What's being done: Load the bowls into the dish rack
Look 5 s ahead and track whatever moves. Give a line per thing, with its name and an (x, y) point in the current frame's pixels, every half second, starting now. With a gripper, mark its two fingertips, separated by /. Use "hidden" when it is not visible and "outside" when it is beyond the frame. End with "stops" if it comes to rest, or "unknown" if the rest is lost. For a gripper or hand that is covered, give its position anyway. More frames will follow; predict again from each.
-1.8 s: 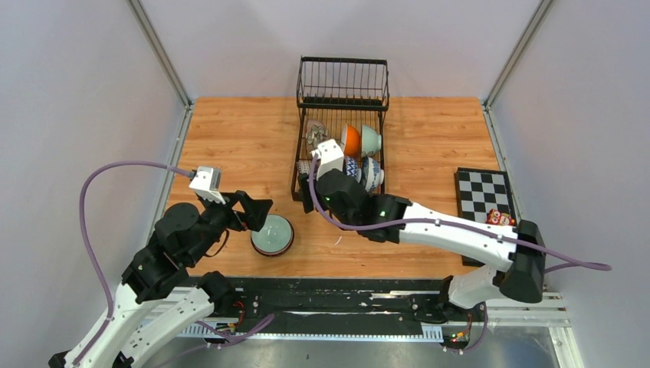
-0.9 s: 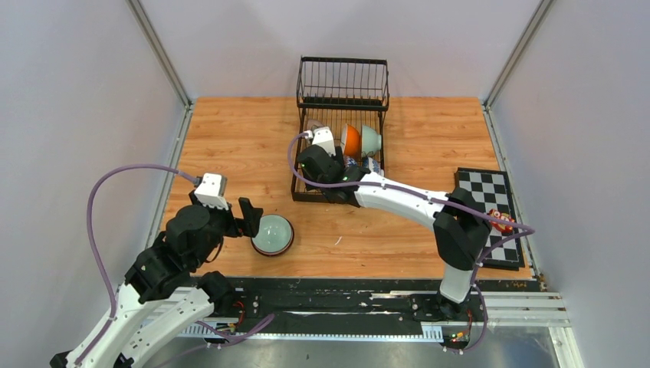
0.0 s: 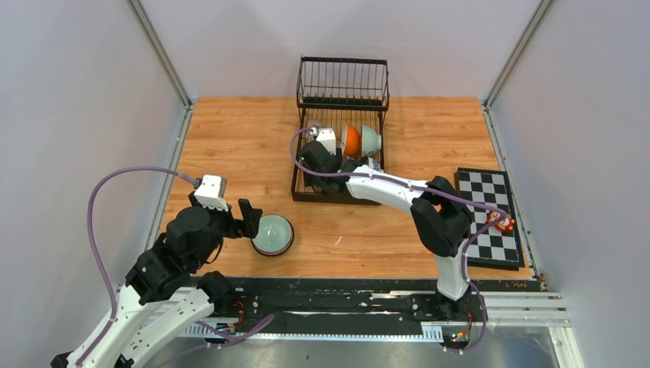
black wire dish rack with dishes: (341, 131) (341, 131) (341, 131) (341, 131) (341, 131) (341, 131) (341, 131) (341, 131) (350, 135) (355, 145) (359, 158)
robot's left gripper: (229, 204)/(261, 209) (229, 204)/(261, 208) (229, 204)/(261, 208) (229, 204)/(261, 208) (229, 204)/(261, 208) (228, 204)/(260, 208) (228, 204)/(260, 208) (228, 204)/(260, 208) (232, 204)/(264, 208) (241, 195)/(274, 200) (238, 180)/(270, 180)
robot's right gripper: (311, 175)/(331, 173) (312, 175)/(331, 174) (311, 176)/(333, 175) (310, 170)/(333, 169) (296, 171)/(316, 167) (284, 179)/(299, 175) (283, 182)/(294, 178) (290, 184)/(294, 183) (306, 197)/(309, 195) (332, 220)/(335, 218) (356, 247)/(358, 245)

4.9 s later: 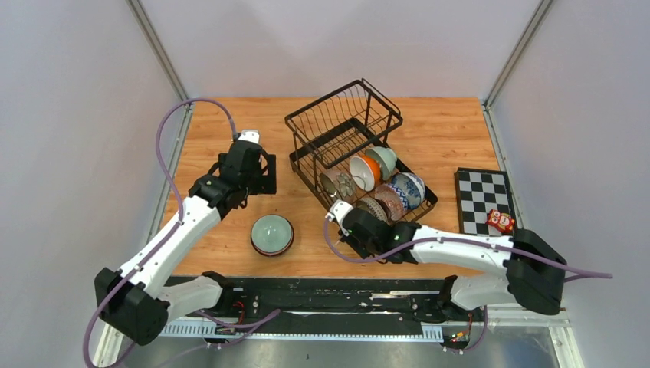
black wire dish rack with dishes: (359, 158) (359, 162) (360, 165) (360, 165) (360, 165) (360, 165) (359, 161) (354, 152) (345, 144) (340, 141) (336, 140)
robot's left gripper: (238, 181)/(270, 181) (251, 172)/(278, 168) (276, 163)/(299, 159) (293, 167)/(304, 165) (300, 164)/(305, 164) (300, 164)/(304, 164) (296, 166)/(300, 165) (288, 172)/(291, 171) (283, 182)/(285, 181) (287, 188)/(288, 187) (298, 191)/(300, 190)
robot's right gripper: (353, 244)/(355, 242) (364, 254)/(365, 253) (364, 255)/(365, 254) (364, 254)/(365, 254) (358, 254)/(363, 248) (350, 258)/(351, 257) (359, 246)/(359, 246) (376, 221)/(377, 221) (385, 207)/(385, 207) (384, 191)/(384, 191) (385, 176)/(386, 176)

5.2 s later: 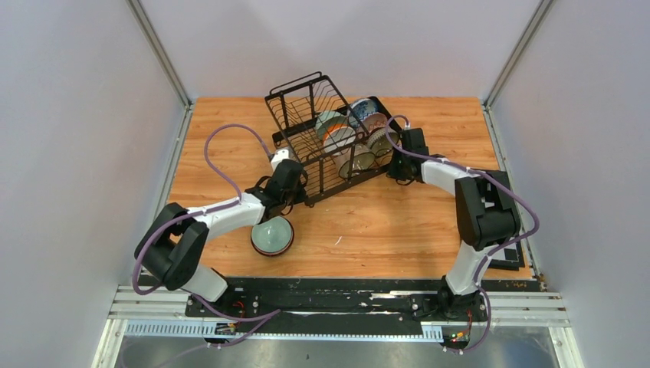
robot's left gripper: (304, 192)/(306, 192) (307, 196)/(317, 194) (295, 195)/(312, 194) (274, 198)/(297, 196) (258, 204)/(285, 204) (259, 206)/(286, 208) (256, 204)/(284, 205) (254, 200)/(284, 200) (251, 193)/(282, 193) (241, 195)/(274, 196) (238, 197)/(271, 199)
robot's right gripper: (387, 174)/(387, 174) (383, 175)/(387, 176) (358, 206)/(369, 206) (328, 210)/(344, 213) (314, 198)/(330, 205) (317, 191)/(330, 199) (320, 193)/(321, 193) (342, 205)/(346, 207) (328, 193)/(342, 199) (313, 190)/(331, 200) (315, 190)/(331, 201)

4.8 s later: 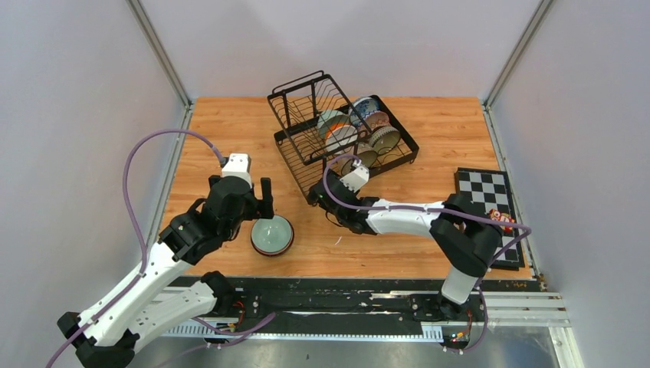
black wire dish rack with dishes: (342, 139) (342, 139) (343, 140) (348, 143) (356, 153) (367, 168) (373, 177) (374, 178) (374, 177) (364, 169) (345, 158)
robot's left gripper: (238, 195)/(271, 197) (239, 198)/(272, 200) (239, 198)/(272, 200) (238, 198)/(271, 200) (245, 199)/(278, 201) (267, 191)/(297, 193) (290, 186)/(315, 190) (308, 192)/(316, 193) (311, 190)/(311, 190) (303, 183)/(303, 183) (289, 183)/(290, 183)
robot's right gripper: (312, 188)/(328, 198) (317, 191)/(330, 201) (321, 192)/(329, 197) (333, 196)/(338, 199) (354, 206)/(359, 208) (384, 226)/(387, 226) (394, 233)/(396, 234) (394, 233)/(396, 234) (393, 232)/(395, 233) (386, 222)/(387, 222) (378, 202)/(379, 202)

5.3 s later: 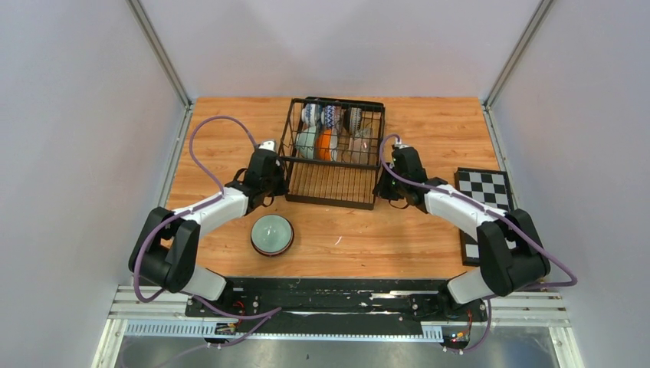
robot's left gripper: (287, 185)/(287, 185) (291, 186)/(292, 186) (294, 187)/(294, 187) (291, 193)/(298, 192) (278, 187)/(295, 185) (255, 195)/(280, 191) (243, 214)/(267, 209) (246, 228)/(263, 223) (252, 234)/(259, 232) (253, 233)/(254, 233) (253, 227)/(253, 227)
robot's right gripper: (376, 192)/(377, 192) (380, 189)/(381, 189) (382, 188)/(384, 188) (385, 190)/(393, 192) (391, 197)/(407, 200) (389, 207)/(405, 208) (365, 219)/(379, 214) (354, 223)/(368, 218) (351, 223)/(364, 218) stops

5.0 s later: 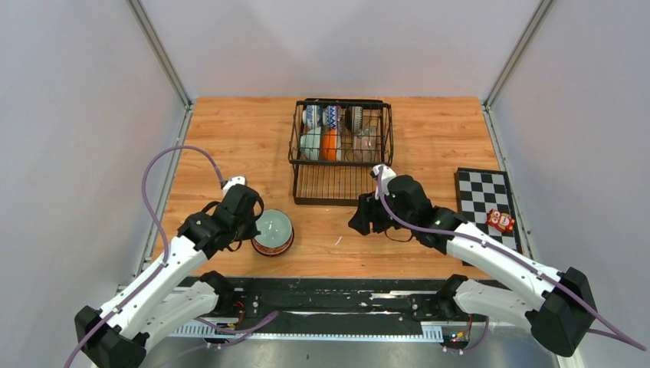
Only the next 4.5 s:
pale green bowl: (272, 229) (278, 225) (285, 225) (287, 226) (291, 226) (293, 227) (291, 225) (293, 225) stops
robot's left gripper: (253, 228)/(253, 228) (258, 222)/(258, 222) (267, 220)/(268, 220) (270, 220)/(270, 220) (273, 219)/(274, 219) (267, 220)/(281, 221) (274, 223)/(280, 223) (278, 223)/(279, 223) (279, 223)/(280, 223) (285, 218)/(286, 218)
robot's right gripper: (349, 223)/(363, 218) (332, 219)/(345, 212) (300, 220)/(316, 211) (297, 220)/(307, 214) (304, 216)/(305, 215) (308, 215)/(308, 214) (304, 212)/(305, 212) (307, 213)/(308, 212) (303, 211)/(312, 205) (314, 225)/(336, 209)

